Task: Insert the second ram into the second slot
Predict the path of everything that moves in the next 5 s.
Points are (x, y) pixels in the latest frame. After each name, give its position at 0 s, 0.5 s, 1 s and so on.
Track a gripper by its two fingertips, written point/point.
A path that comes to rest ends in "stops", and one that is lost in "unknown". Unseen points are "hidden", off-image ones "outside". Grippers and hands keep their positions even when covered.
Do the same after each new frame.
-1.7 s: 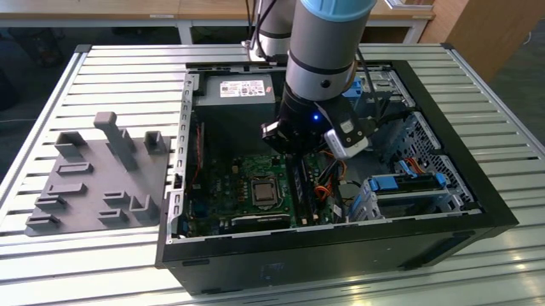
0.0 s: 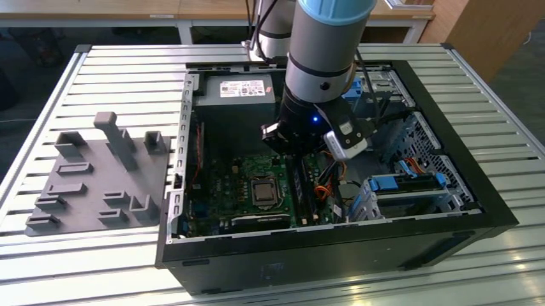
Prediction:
black robot gripper: (294, 168)/(300, 168) (295, 171)/(301, 171) (295, 174)/(301, 174) (296, 176)/(302, 176) (296, 177)/(302, 177) (297, 177)/(303, 177) (297, 178)/(303, 178) (298, 178)/(304, 178) stops

